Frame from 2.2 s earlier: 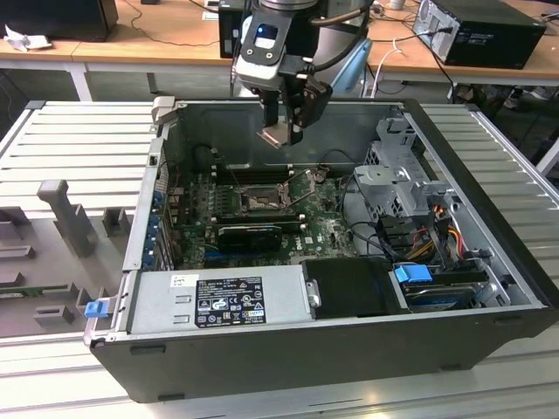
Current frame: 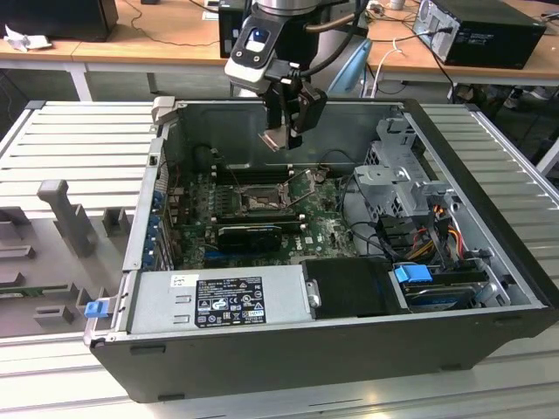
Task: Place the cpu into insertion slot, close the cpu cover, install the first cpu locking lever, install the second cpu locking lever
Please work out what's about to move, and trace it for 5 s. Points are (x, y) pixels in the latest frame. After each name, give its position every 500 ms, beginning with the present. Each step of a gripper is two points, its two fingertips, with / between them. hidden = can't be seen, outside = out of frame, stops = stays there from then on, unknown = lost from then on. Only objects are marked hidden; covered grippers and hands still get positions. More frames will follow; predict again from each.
silver cpu: (279, 137) (279, 139) (279, 140) (279, 141) (279, 143) (279, 143) (279, 144) stops
gripper: (292, 148)/(275, 132) (291, 150)/(275, 134) (291, 152)/(275, 135) (291, 153)/(275, 136) (291, 153)/(275, 137) (291, 154)/(275, 138) (291, 155)/(275, 138) (291, 156)/(275, 139) stops

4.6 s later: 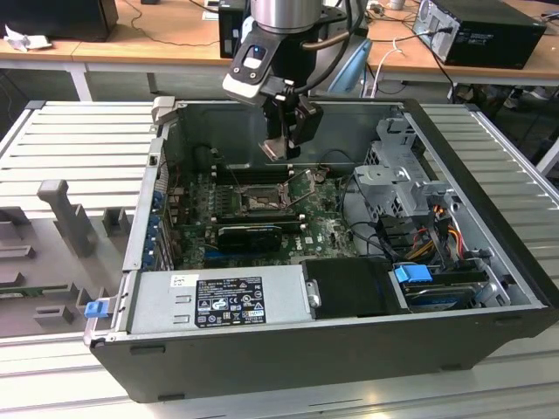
silver cpu: (279, 148) (279, 149) (279, 150) (279, 151) (279, 153) (279, 155) (279, 158) (279, 161) (280, 164) (280, 167) (280, 170)
gripper: (290, 159)/(275, 142) (290, 160)/(275, 143) (290, 161)/(275, 144) (290, 163)/(275, 146) (289, 164)/(276, 147) (289, 166)/(276, 149) (288, 170)/(278, 152) (287, 174)/(279, 155) (285, 177)/(281, 159) (284, 180)/(283, 161) (283, 182)/(284, 163)

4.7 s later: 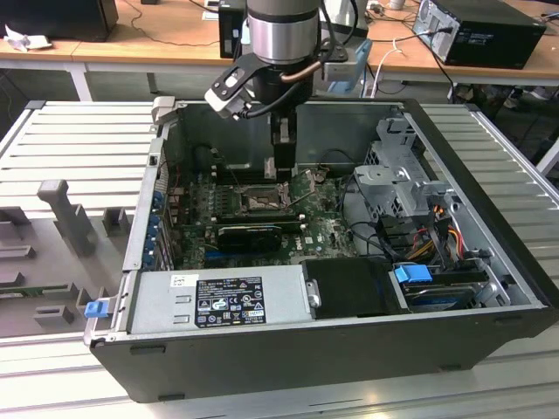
silver cpu: (280, 168) (280, 170) (280, 172) (279, 174) (279, 177) (279, 179) (279, 182) (278, 184) (276, 185) (275, 187) (273, 189)
gripper: (284, 181)/(283, 162) (283, 183)/(284, 164) (281, 185)/(285, 166) (280, 188)/(285, 169) (281, 190)/(283, 171) (282, 192)/(281, 173) (283, 193)/(279, 175) (283, 194)/(279, 175) (281, 197)/(277, 178) (278, 199)/(273, 181) (276, 201)/(272, 183)

